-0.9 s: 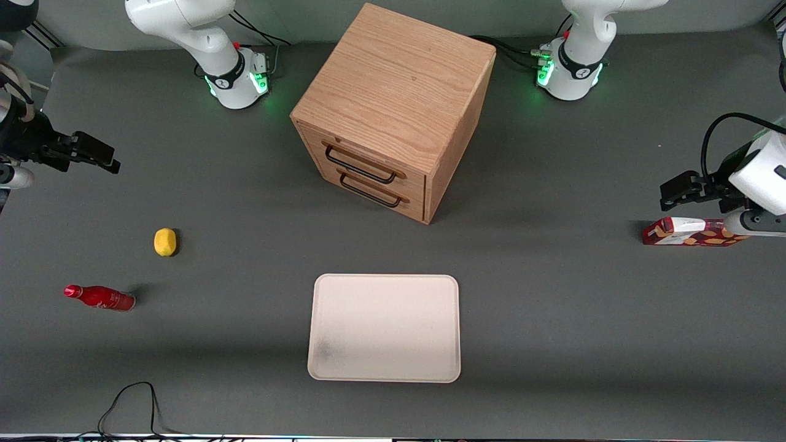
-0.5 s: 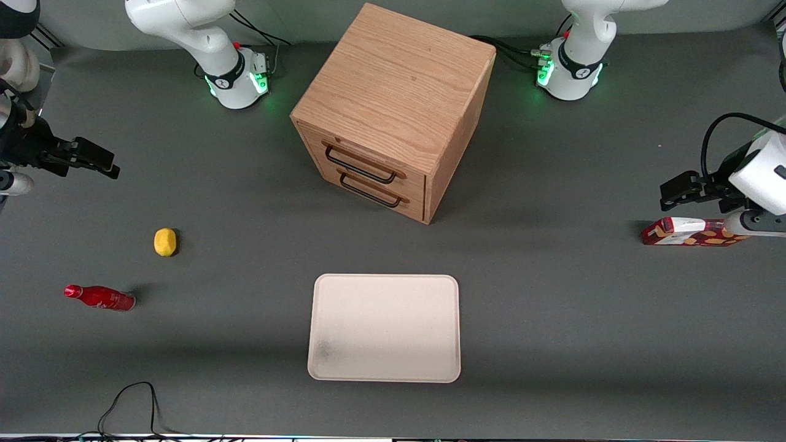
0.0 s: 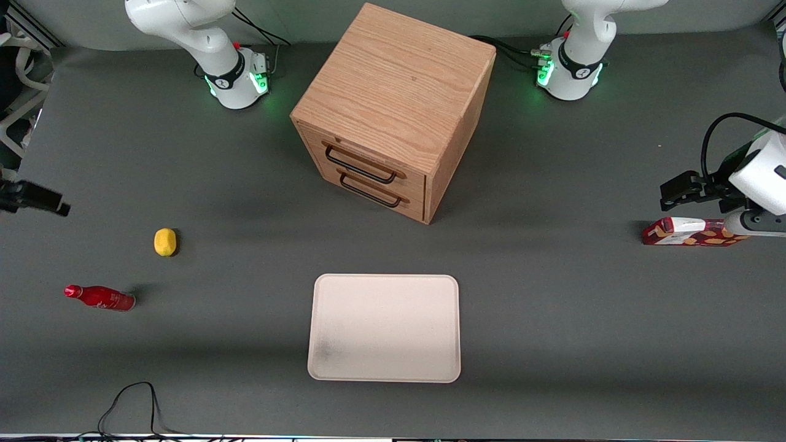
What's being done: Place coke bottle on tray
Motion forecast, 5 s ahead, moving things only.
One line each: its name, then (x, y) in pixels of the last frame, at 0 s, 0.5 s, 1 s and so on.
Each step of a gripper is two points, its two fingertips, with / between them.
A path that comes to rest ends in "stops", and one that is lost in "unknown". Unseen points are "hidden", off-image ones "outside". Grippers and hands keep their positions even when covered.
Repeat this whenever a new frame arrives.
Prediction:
red coke bottle: (103, 298) (103, 298) (103, 298) (103, 298) (103, 298) (103, 298) (103, 298) (107, 296) (101, 274) (165, 276) (265, 306)
gripper: (19, 210)/(65, 214) (14, 274)/(58, 275) (37, 291)/(76, 289) (43, 292)/(80, 290) (54, 296)/(89, 294) (67, 297)/(95, 295) (77, 298)/(89, 297) (79, 298)/(91, 297) (61, 274)/(77, 272) (132, 276)/(147, 273) (243, 302)/(259, 298)

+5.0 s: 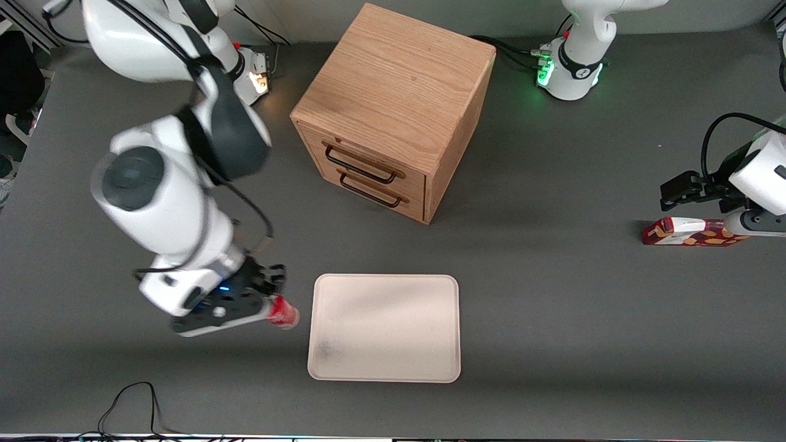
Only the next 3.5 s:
red coke bottle: (275, 309) (327, 345) (329, 349) stops
gripper: (253, 305)/(270, 301) (312, 340)/(326, 336) (321, 345)/(334, 341) (319, 345)/(333, 341) (306, 353)/(345, 340) (273, 331)/(315, 323) (181, 242)/(223, 242) (114, 182)/(156, 185)

